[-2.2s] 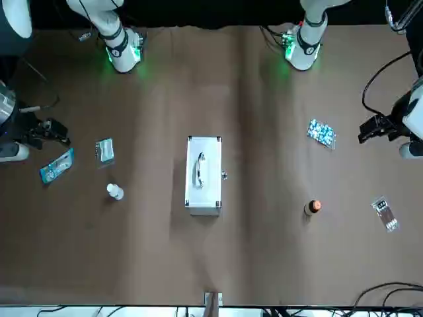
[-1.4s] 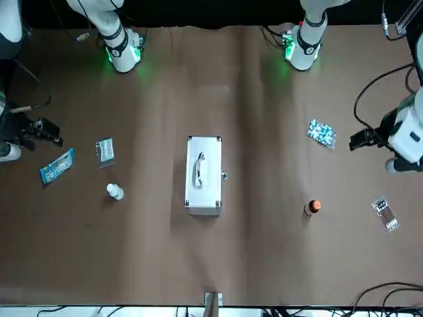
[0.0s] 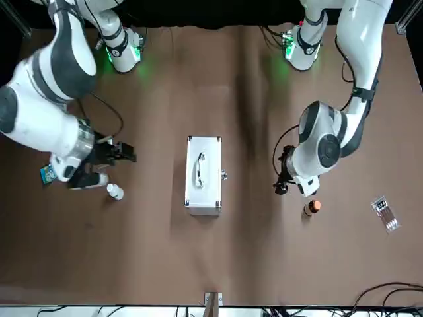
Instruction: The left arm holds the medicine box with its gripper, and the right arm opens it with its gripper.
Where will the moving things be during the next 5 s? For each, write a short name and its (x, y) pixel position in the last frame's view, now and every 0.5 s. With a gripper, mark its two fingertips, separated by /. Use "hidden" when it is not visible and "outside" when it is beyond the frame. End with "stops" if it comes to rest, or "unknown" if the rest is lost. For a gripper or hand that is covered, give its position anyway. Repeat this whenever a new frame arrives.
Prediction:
left gripper: (135, 160)/(133, 151) (168, 162)/(166, 154) (200, 164)/(199, 156) (204, 164)/(204, 156) (208, 162)/(208, 154) (207, 162)/(207, 154) (207, 162)/(207, 154) (207, 166)/(207, 157) (206, 169)/(207, 159) (205, 168)/(206, 160) (204, 168)/(205, 161)
right gripper: (278, 193)/(275, 186) (262, 191)/(259, 184) (247, 188)/(243, 182) (239, 187)/(236, 181) (231, 185)/(228, 178) (228, 184)/(226, 177) (225, 183)/(224, 175) (224, 181)/(223, 174) stops

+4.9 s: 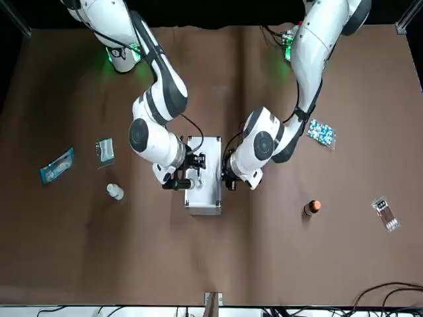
silver metal medicine box: (204, 175) (204, 175) (204, 175) (204, 175) (203, 175) (201, 173) (200, 172) (199, 171) (196, 171) stops
left gripper: (204, 168)/(205, 161) (204, 167)/(204, 162) (204, 166)/(205, 162) (203, 166)/(204, 162) (199, 165)/(200, 161) (192, 164)/(192, 160) (185, 163)/(185, 159) (178, 164)/(178, 159) (172, 165)/(172, 160) (167, 166)/(167, 161) (166, 173)/(166, 168)

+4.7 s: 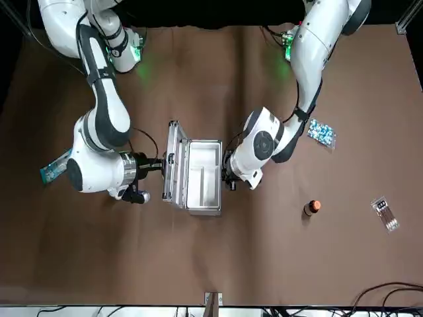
left gripper: (165, 166)/(165, 162) (167, 178)/(167, 173) (160, 179)/(160, 174) (136, 175)/(136, 170) (98, 171)/(98, 166) (61, 155)/(61, 150) (48, 140)/(48, 135) (48, 135)/(49, 129) (50, 133)/(50, 128) stops
right gripper: (223, 178)/(223, 174) (223, 178)/(223, 174) (223, 179)/(223, 174) (223, 180)/(223, 172) (223, 182)/(223, 173) (225, 185)/(224, 175) (239, 186)/(237, 177) (270, 177)/(268, 168) (309, 162)/(307, 154) (343, 152)/(341, 143) (356, 147)/(354, 137)

